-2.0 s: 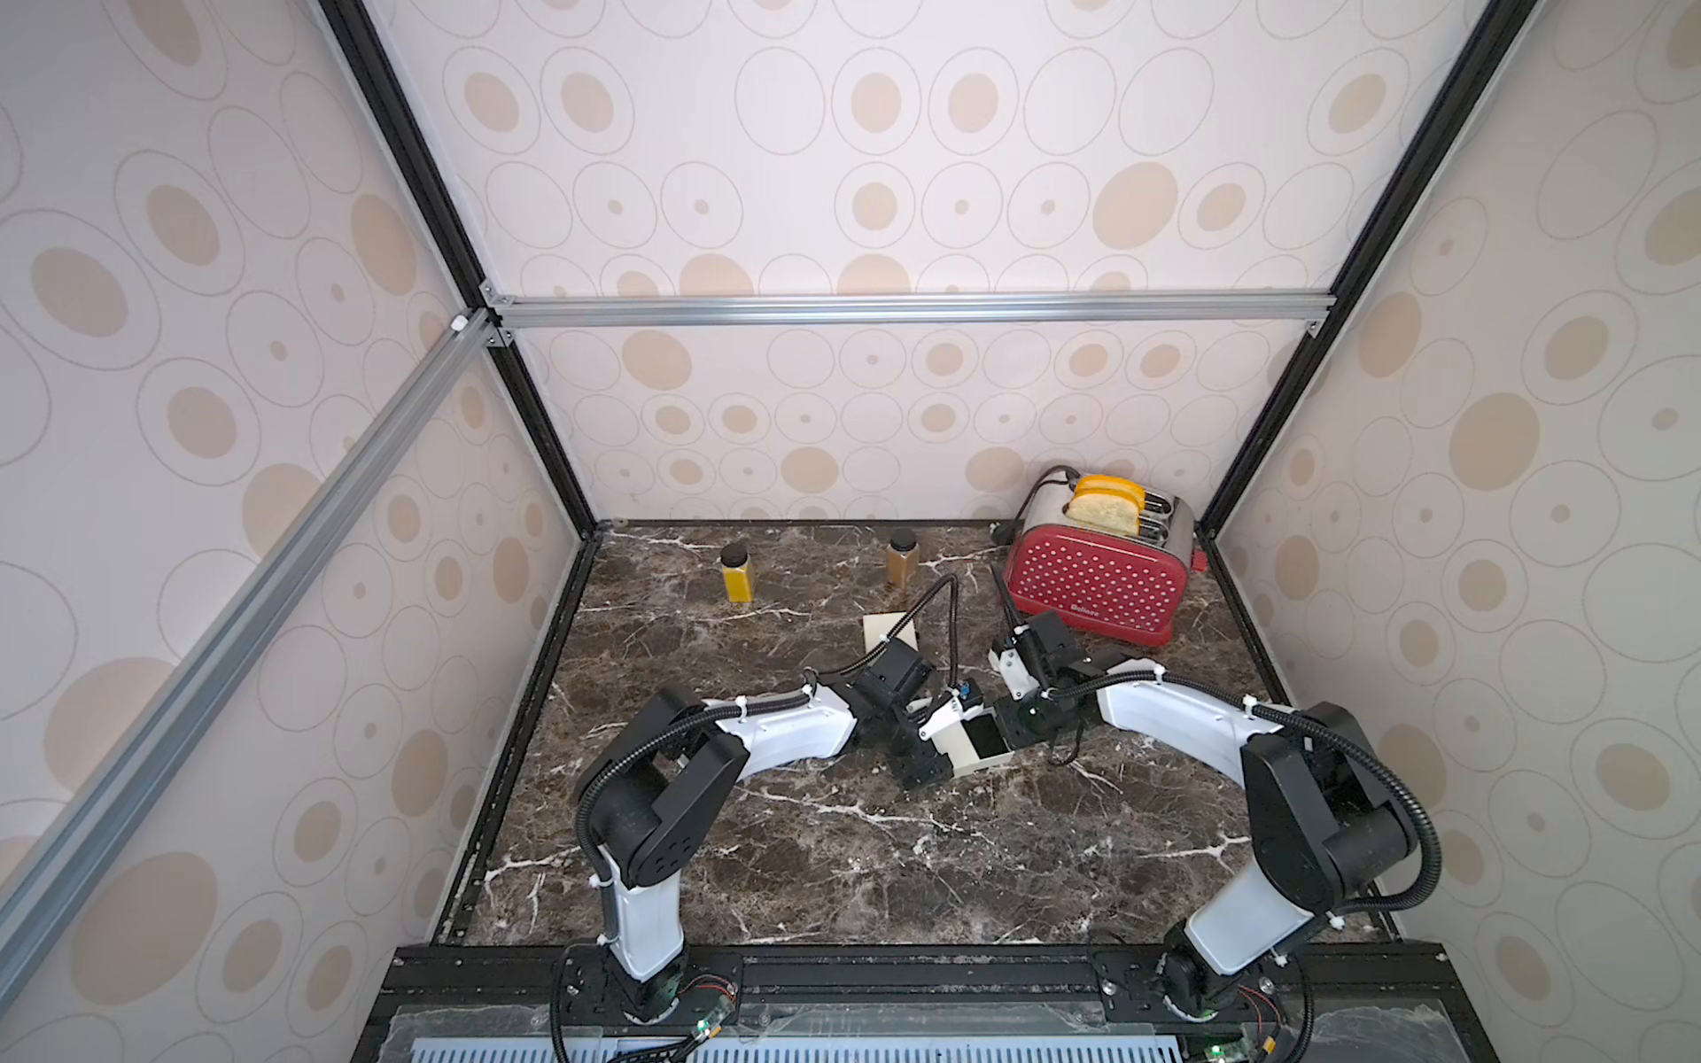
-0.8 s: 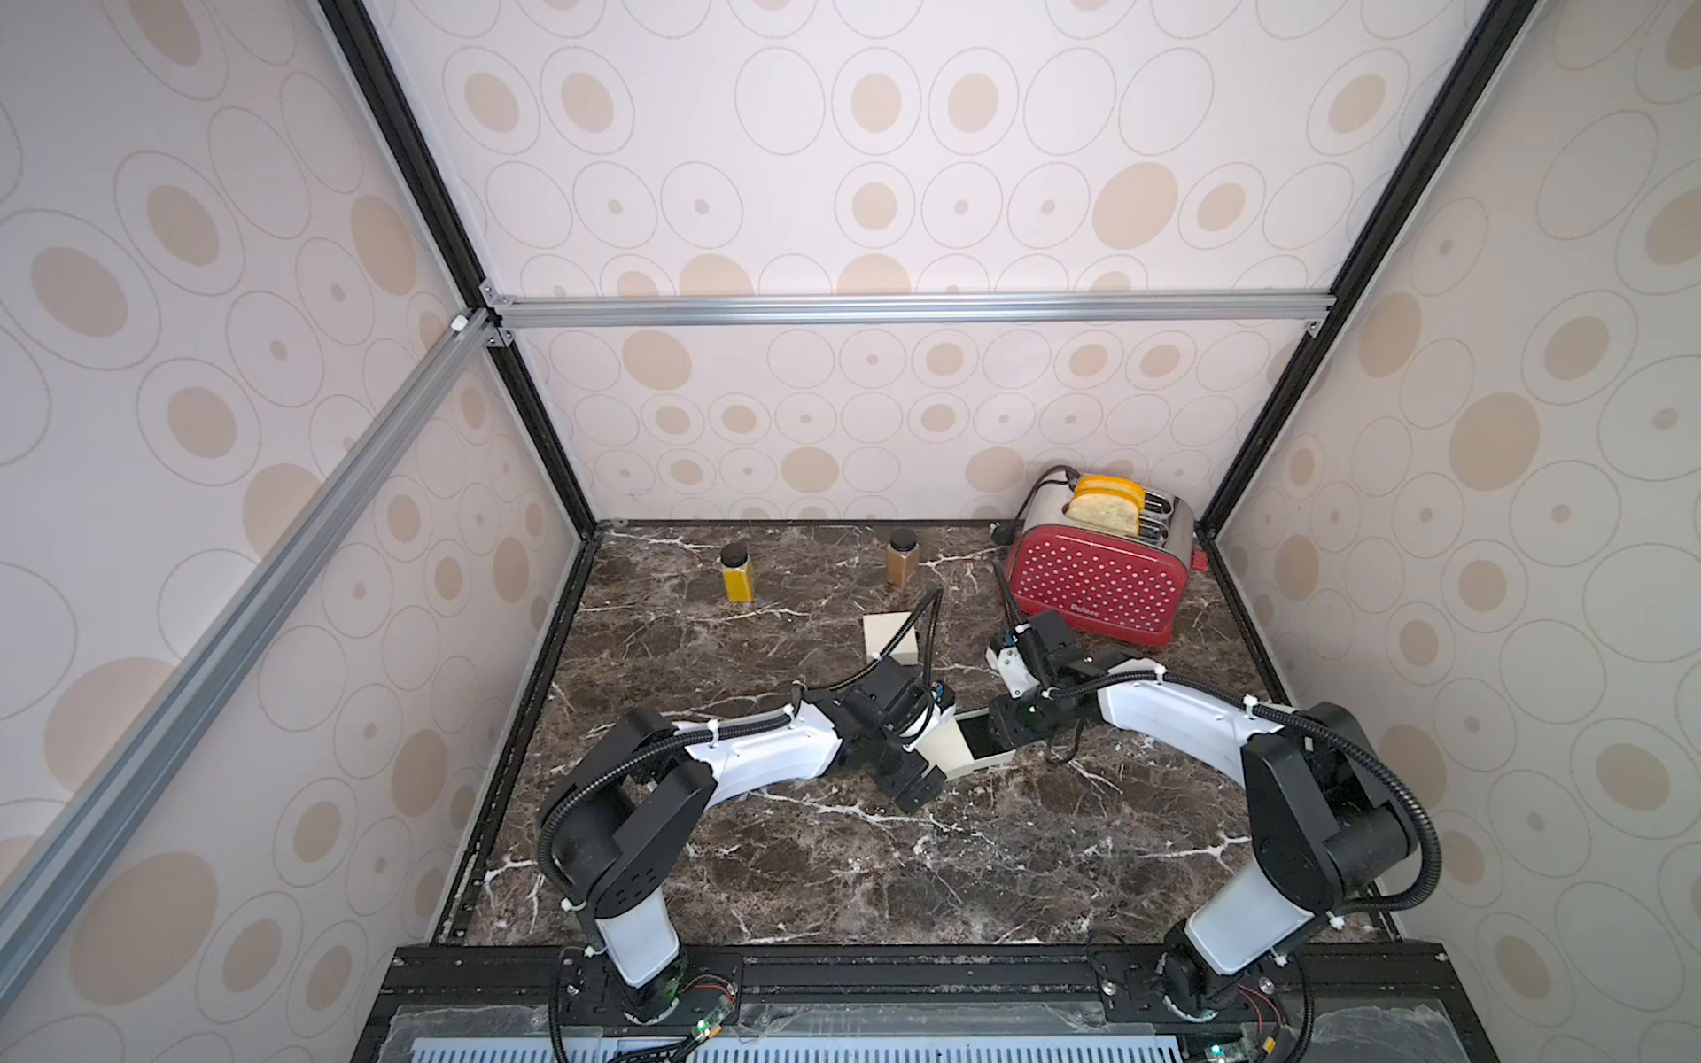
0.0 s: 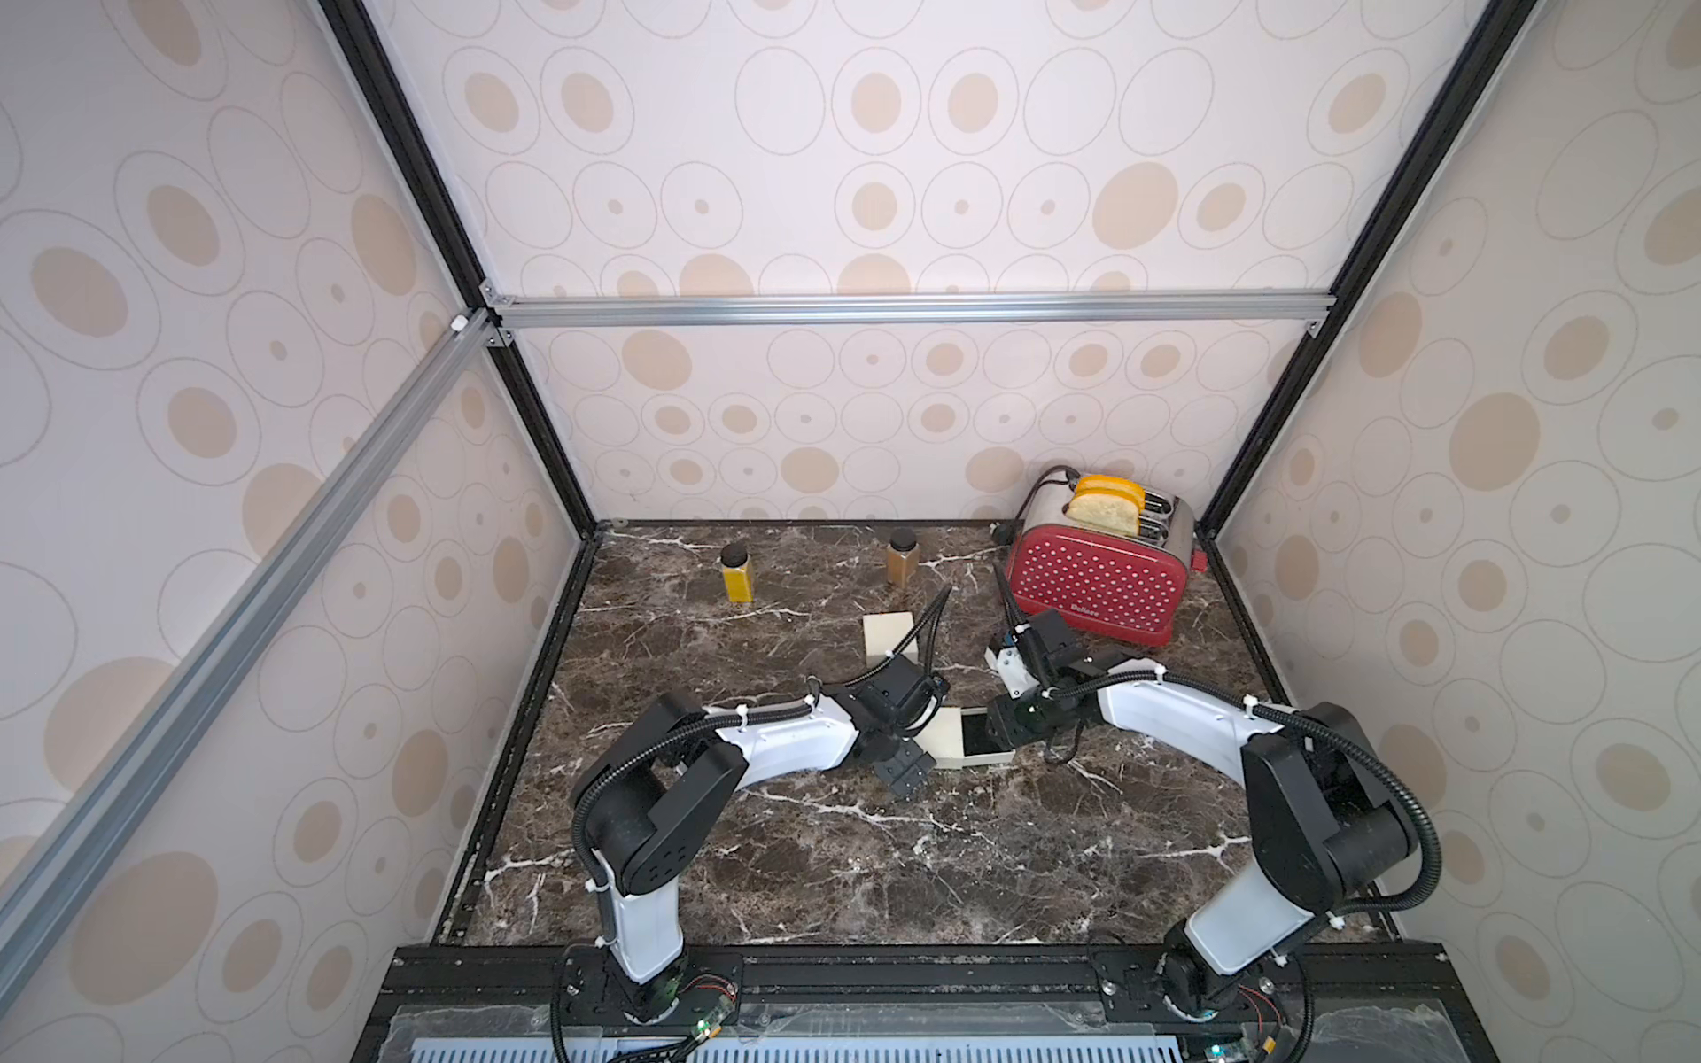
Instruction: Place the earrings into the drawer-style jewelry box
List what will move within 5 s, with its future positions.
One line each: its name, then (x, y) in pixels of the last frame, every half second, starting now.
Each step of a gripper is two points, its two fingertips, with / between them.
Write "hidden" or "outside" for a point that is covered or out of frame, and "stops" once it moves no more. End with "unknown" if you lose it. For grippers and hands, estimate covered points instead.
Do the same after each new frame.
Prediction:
robot's left gripper: (874, 725)/(918, 769) (899, 724)/(947, 764) (891, 734)/(943, 760) (902, 737)/(953, 758) (902, 739)/(953, 758) (881, 732)/(935, 751) (844, 799)/(901, 822) (812, 788)/(874, 791) stops
robot's right gripper: (988, 732)/(1013, 729) (993, 727)/(1020, 724) (983, 752)/(1013, 752) (978, 751)/(1008, 753) (976, 752)/(1006, 754) (986, 750)/(1042, 746) (983, 771)/(1040, 763) (934, 826)/(955, 816) (923, 849)/(938, 840) stops

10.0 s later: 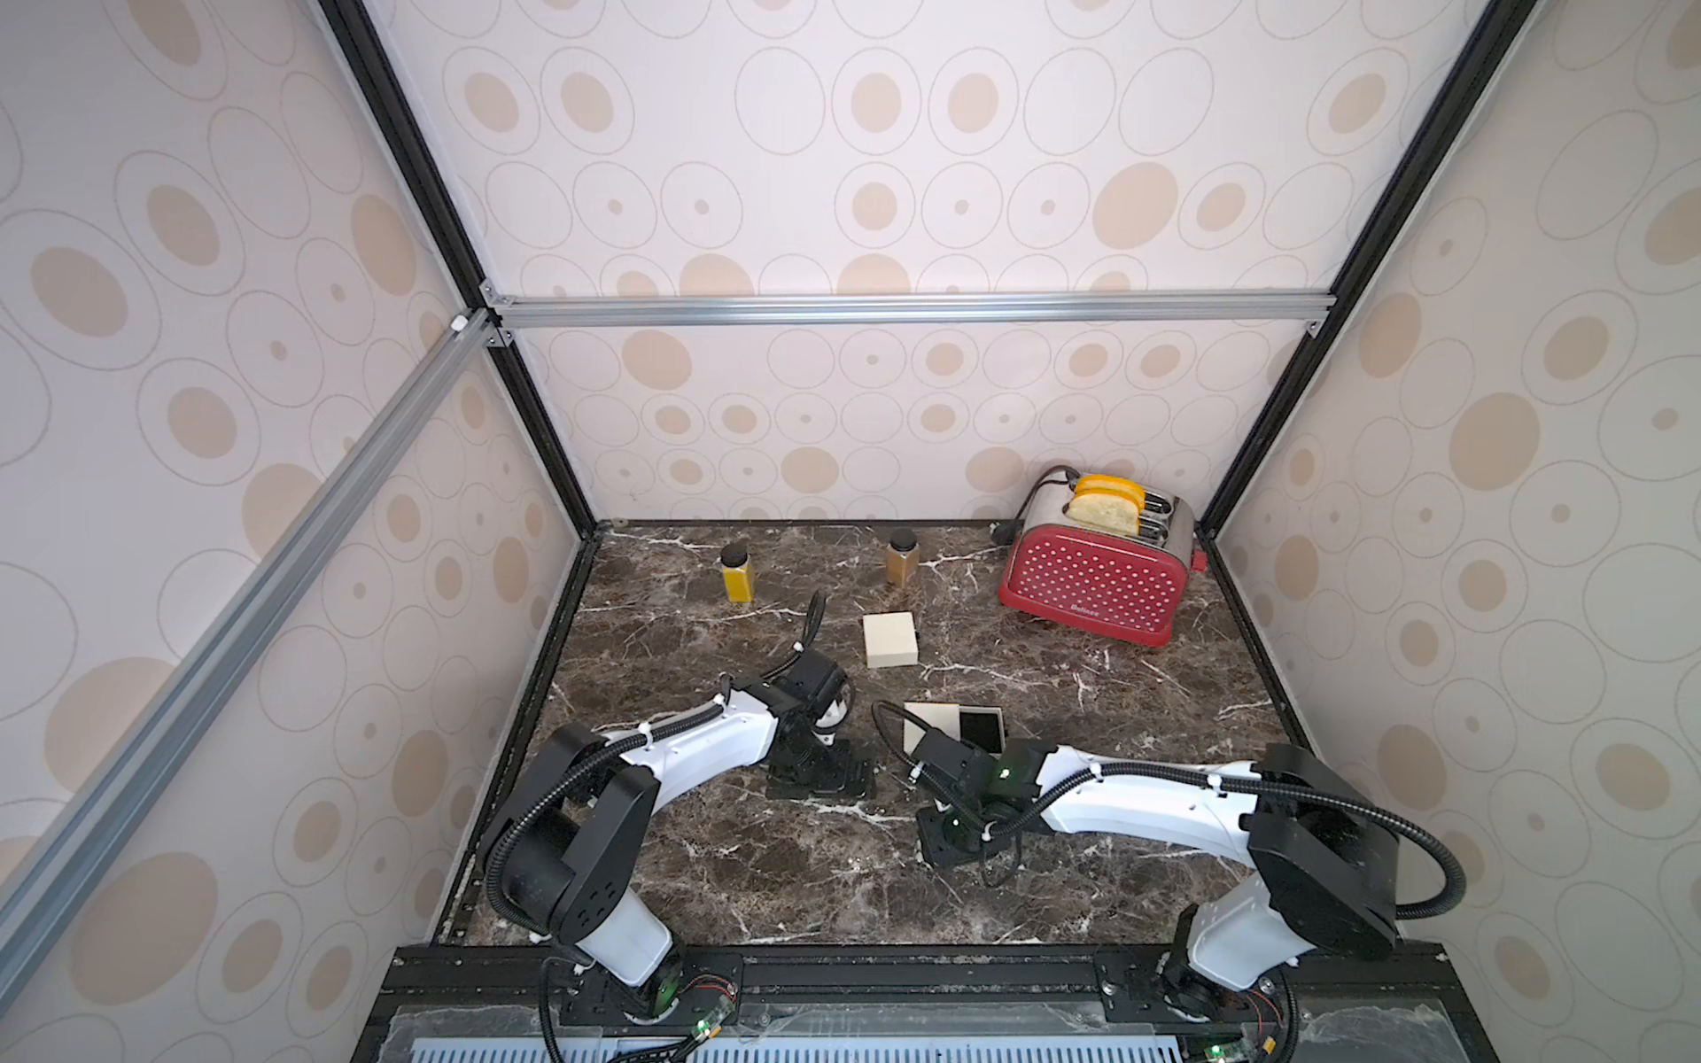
robot's right gripper: (926, 854)/(949, 852) (918, 854)/(941, 853) (912, 846)/(926, 845) (908, 836)/(922, 833) (908, 843)/(923, 839) (911, 854)/(924, 849) (915, 857)/(925, 853) (917, 855)/(925, 853) (915, 855)/(926, 851) (915, 854)/(925, 851) (911, 843)/(914, 842)

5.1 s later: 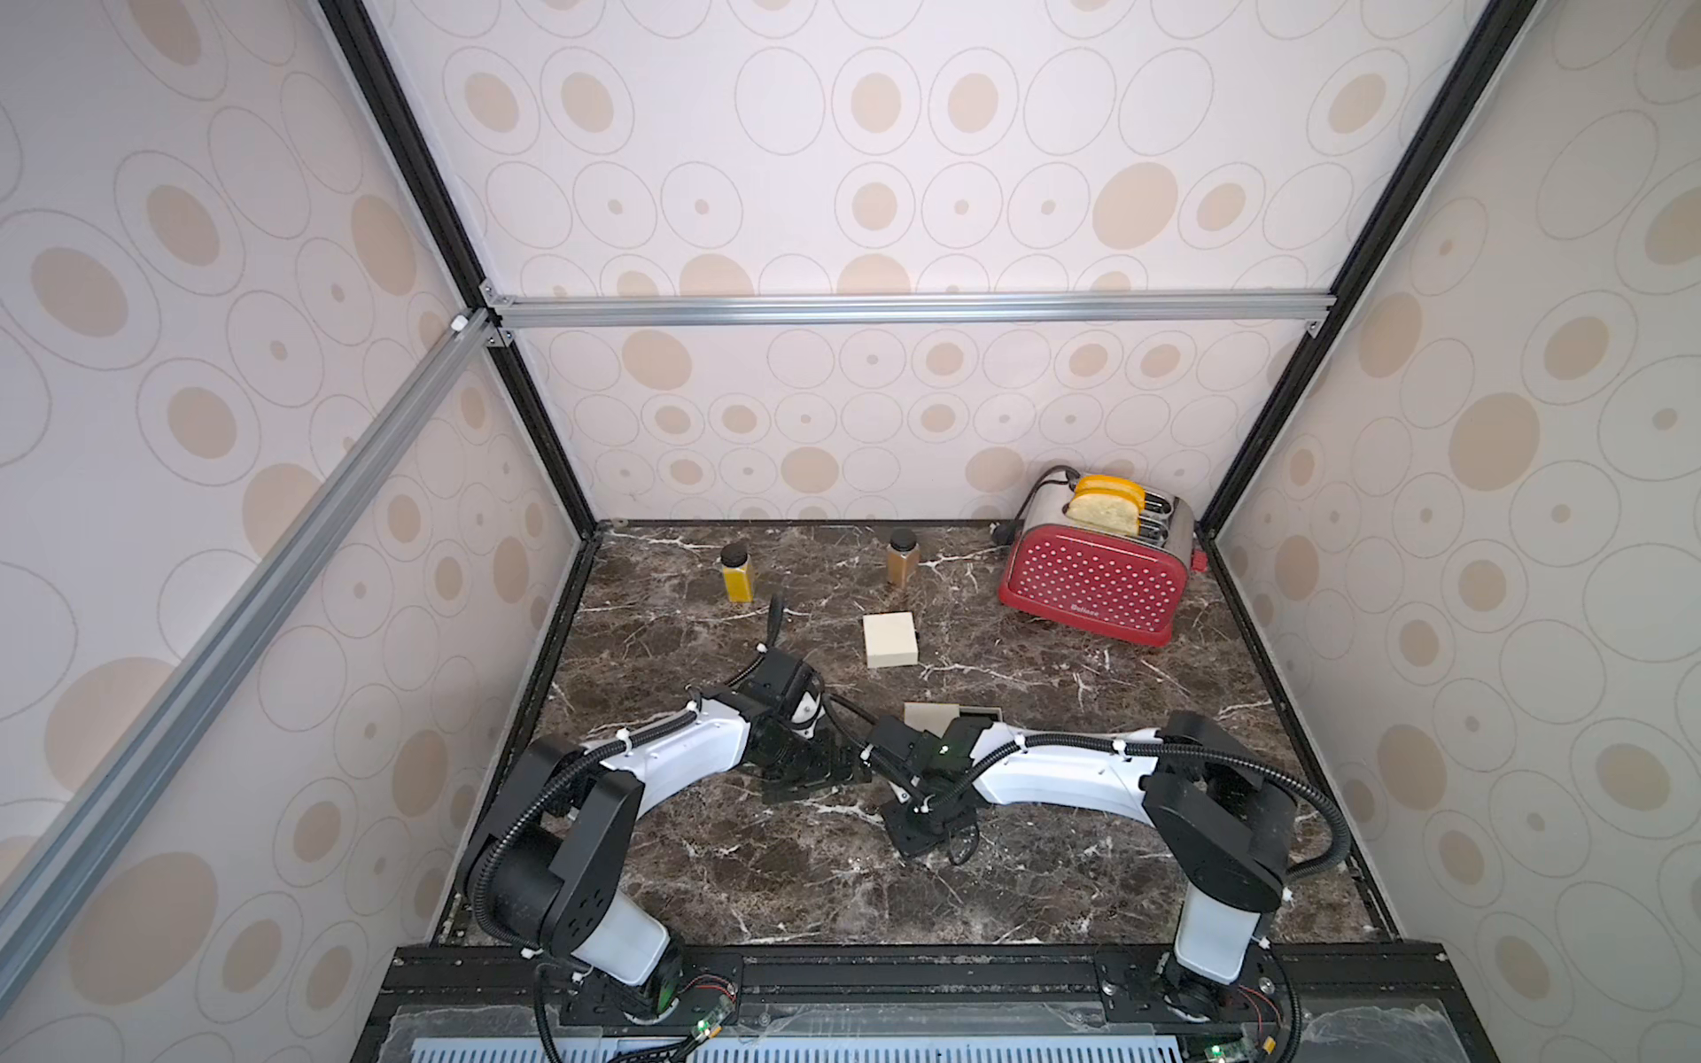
robot's left gripper: (815, 795)/(870, 776) (818, 794)/(872, 773) (833, 781)/(882, 758) (853, 766)/(897, 742) stops
robot's right gripper: (911, 843)/(913, 842) (912, 827)/(913, 827) (933, 812)/(933, 812) (935, 794)/(935, 794) (928, 826)/(928, 826) (914, 812)/(936, 809) (948, 832)/(969, 829) (939, 836)/(956, 834) stops

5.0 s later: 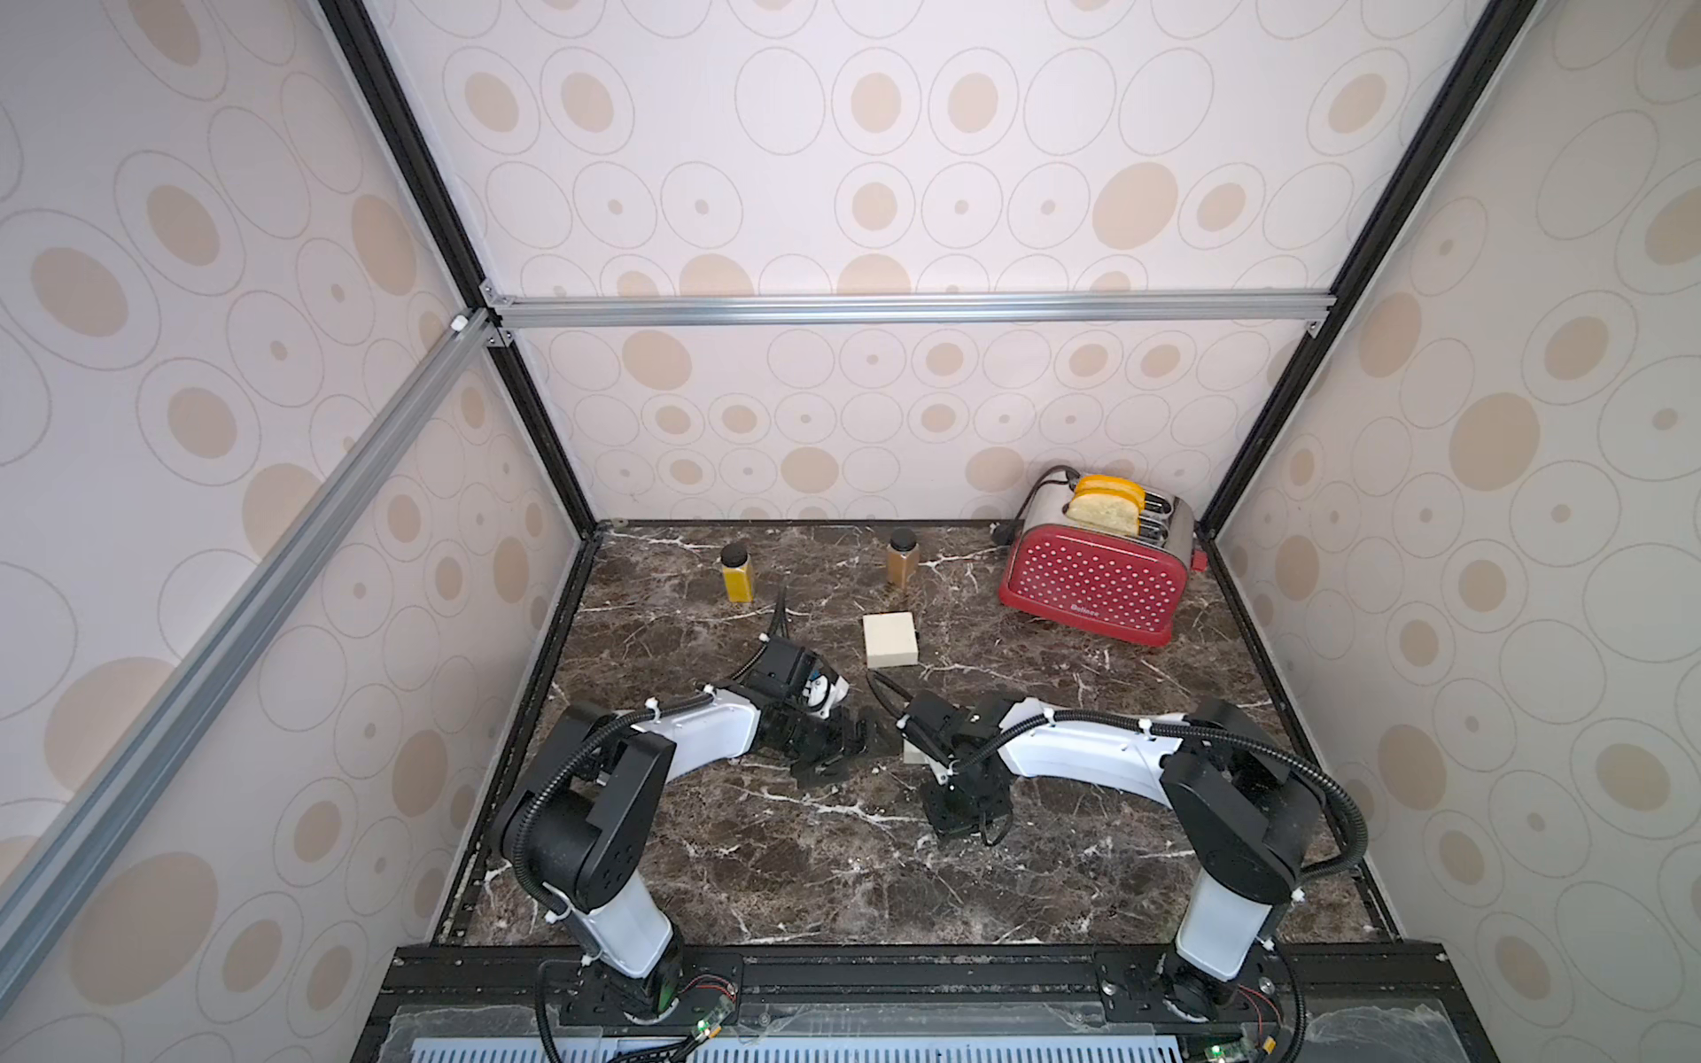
tiny earring: (941, 840) (925, 824) (904, 763) (892, 738) (890, 736) (891, 738) (902, 732) (921, 685) (905, 679) stops
robot's left gripper: (851, 776)/(895, 749) (851, 776)/(895, 748) (874, 745)/(896, 729) (892, 728)/(897, 724) (894, 729)/(898, 726) (898, 733)/(898, 733) (900, 732)/(900, 732) (899, 693)/(899, 693) (899, 678)/(899, 678) stops
robot's right gripper: (950, 835)/(953, 834) (926, 815)/(928, 815) (908, 762)/(910, 761) (901, 741)/(902, 740) (900, 741)/(902, 740) (899, 742)/(900, 742) (904, 732)/(918, 727) (921, 690)/(925, 687) (909, 684)/(917, 679) stops

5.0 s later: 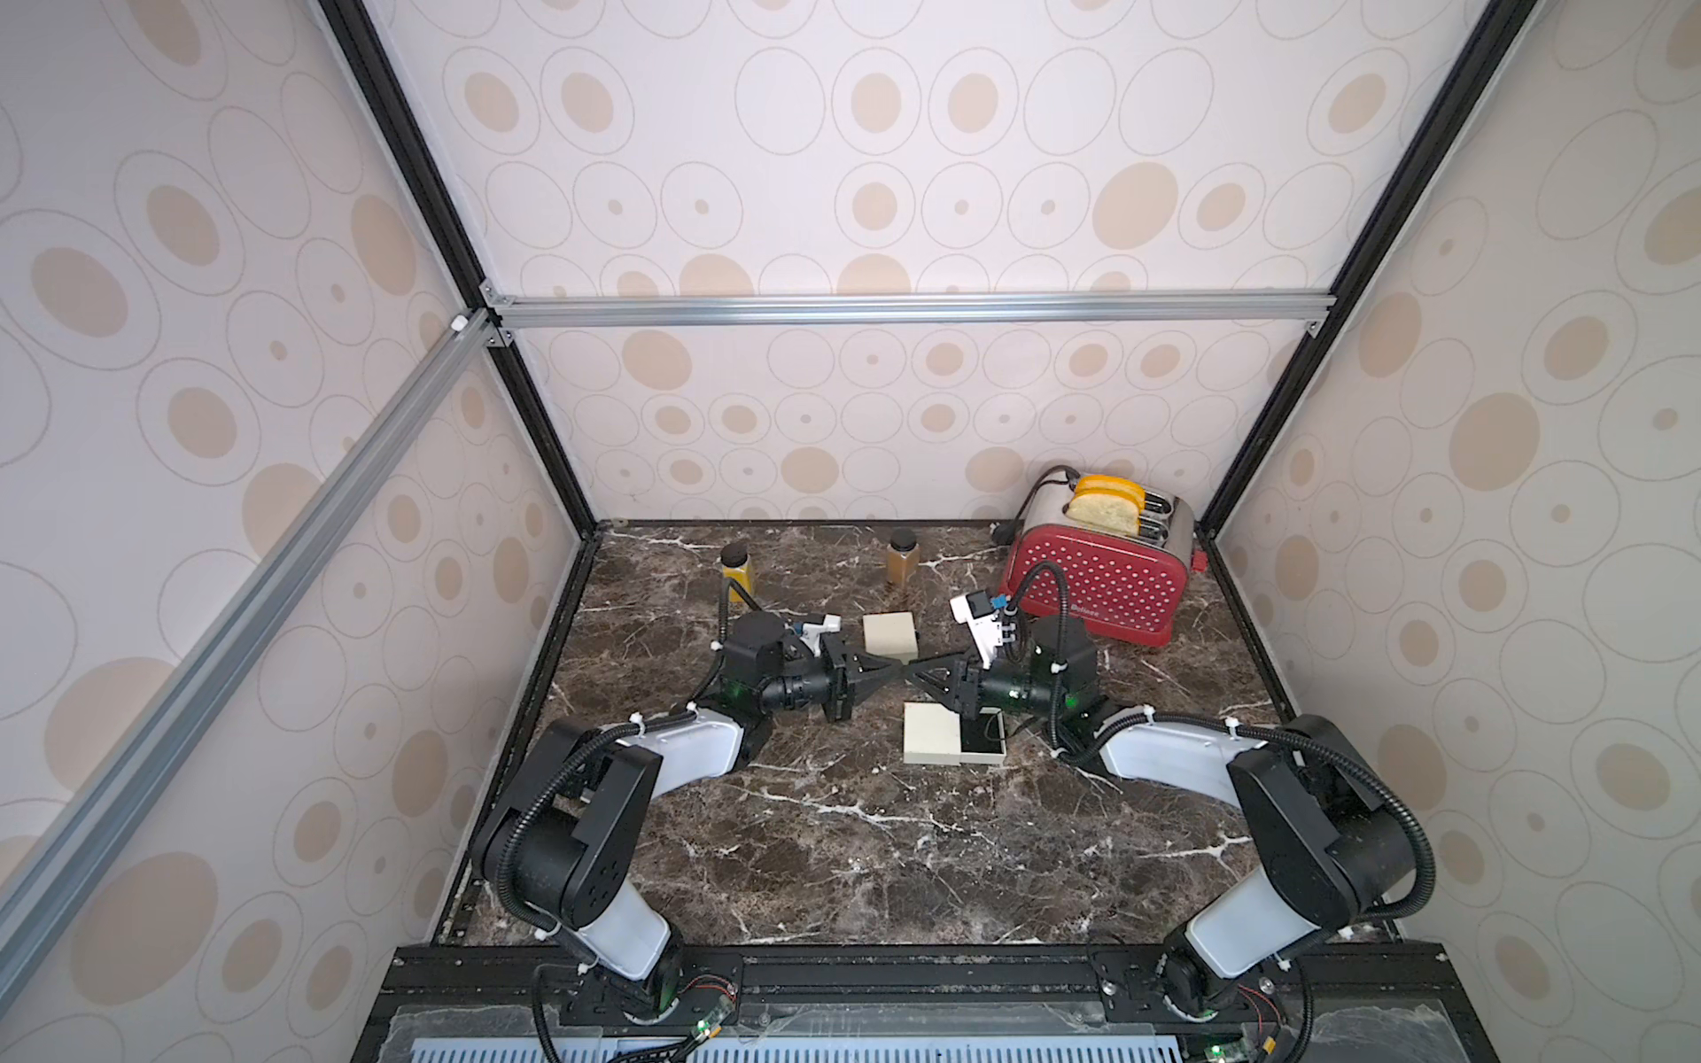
tiny earring: (898, 670) (897, 670) (895, 671) (894, 672) (913, 682) (973, 712) (998, 724) (982, 720) stops
robot's left gripper: (899, 670)/(899, 670) (898, 672)/(898, 672) (896, 673)/(896, 673) (895, 673)/(895, 673) (893, 687)/(896, 668) (867, 697)/(904, 661) (864, 705)/(907, 673) stops
robot's right gripper: (906, 672)/(910, 670) (906, 673)/(908, 672) (904, 678)/(907, 677) (904, 678)/(905, 678) (908, 683)/(909, 683) (985, 710)/(987, 710) (998, 715)/(1000, 715) (979, 714)/(981, 714) stops

